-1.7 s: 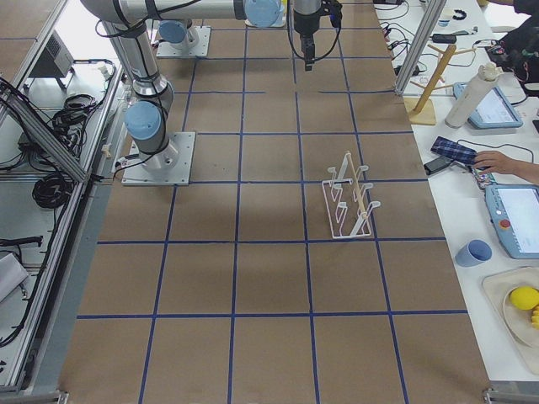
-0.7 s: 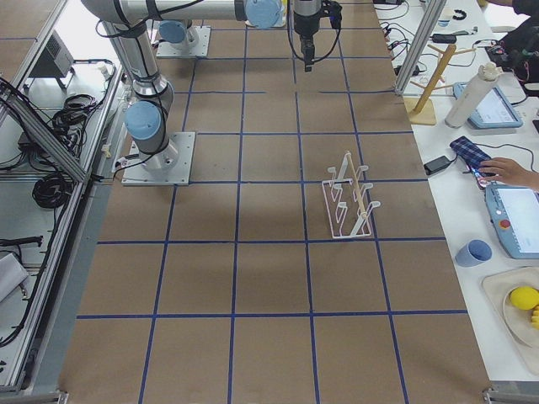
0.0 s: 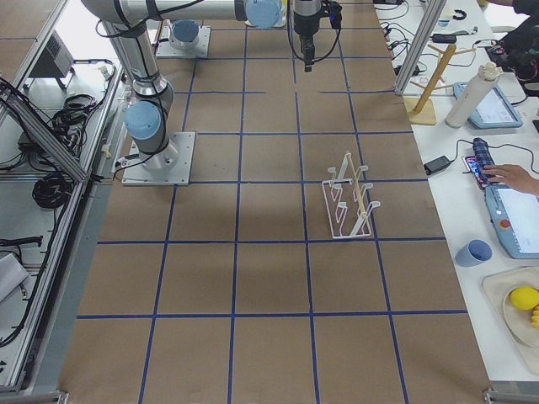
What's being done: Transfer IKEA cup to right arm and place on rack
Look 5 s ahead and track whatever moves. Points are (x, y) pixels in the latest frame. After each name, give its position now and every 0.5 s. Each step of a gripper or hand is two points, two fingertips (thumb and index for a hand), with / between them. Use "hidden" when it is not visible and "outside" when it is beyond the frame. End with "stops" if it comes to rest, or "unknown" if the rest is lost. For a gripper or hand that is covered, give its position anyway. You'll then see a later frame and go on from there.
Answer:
human hand: (491, 166)/(482, 167) (493, 161)/(481, 163) (495, 155)/(481, 159) (497, 151)/(481, 155) (499, 150)/(486, 152) (500, 150)/(488, 151) outside outside outside outside outside
robot's right gripper: (305, 54)/(308, 72) (305, 54)/(308, 72) (305, 54)/(308, 72) (305, 55)/(308, 73) (305, 55)/(308, 73) (305, 55)/(308, 73) (304, 57)/(307, 74) (303, 63)/(305, 81) stops

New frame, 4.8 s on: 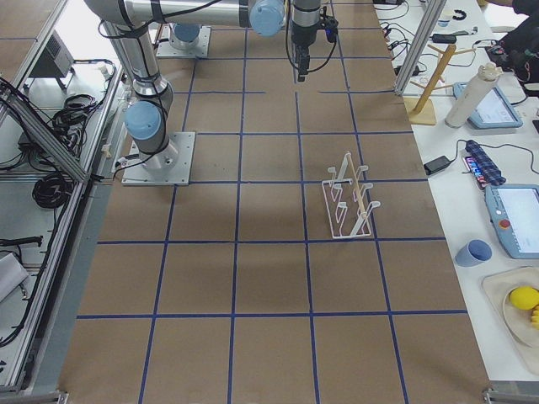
robot's left gripper: outside (302, 14)/(302, 14) (303, 19)/(303, 19) (299, 15)/(299, 15) (293, 7)/(293, 7) outside outside stops
robot's right gripper: (299, 65)/(301, 82) (299, 65)/(302, 82) (300, 65)/(302, 82) (304, 47)/(302, 71) (321, 10)/(310, 37) outside/(306, 22) outside/(303, 18) outside/(297, 18) outside/(291, 19) outside/(286, 16) outside/(284, 14)

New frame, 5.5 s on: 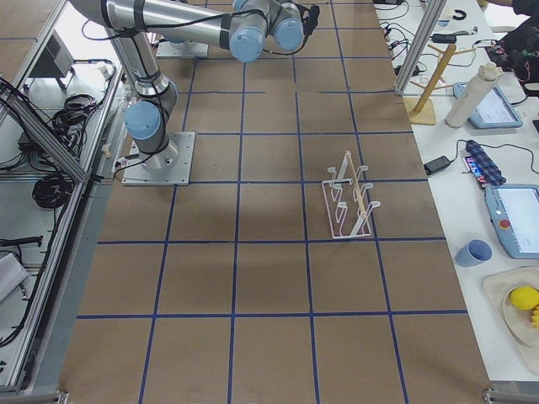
light blue cup: hidden hidden hidden hidden hidden hidden hidden (303, 59) (315, 89) (330, 128) (338, 152)
robot's left gripper: outside outside outside outside (282, 3)/outside (281, 8)/outside (283, 6)/outside (287, 15)/outside (290, 19)/(297, 14) outside outside
robot's right gripper: outside/(282, 12) outside/(282, 9) outside/(283, 8) outside/(283, 6) outside/(284, 6) outside/(284, 6) outside/(290, 12) (303, 34)/(298, 53) (317, 90)/(317, 106) (333, 124)/(335, 136) (337, 140)/(339, 152)

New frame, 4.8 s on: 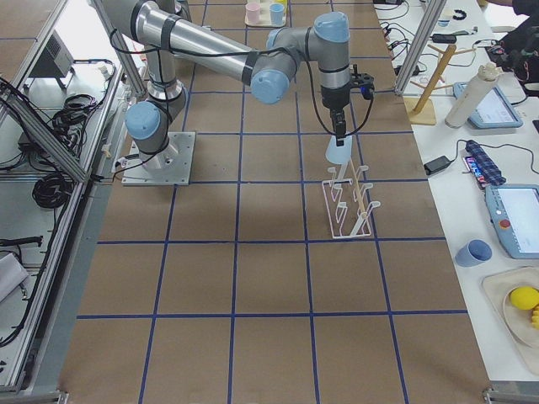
light blue cup: (339, 150) (337, 155) (336, 160) (335, 163) (334, 167) (331, 176) stops
robot's right gripper: (338, 134)/(340, 146) (336, 143)/(338, 156) (336, 145)/(338, 158) (334, 149)/(336, 161) (334, 150)/(336, 163) (334, 144)/(337, 163) (329, 131)/(332, 149) (305, 103)/(305, 122) (301, 66)/(300, 83) (300, 54)/(300, 70) (302, 50)/(301, 66)

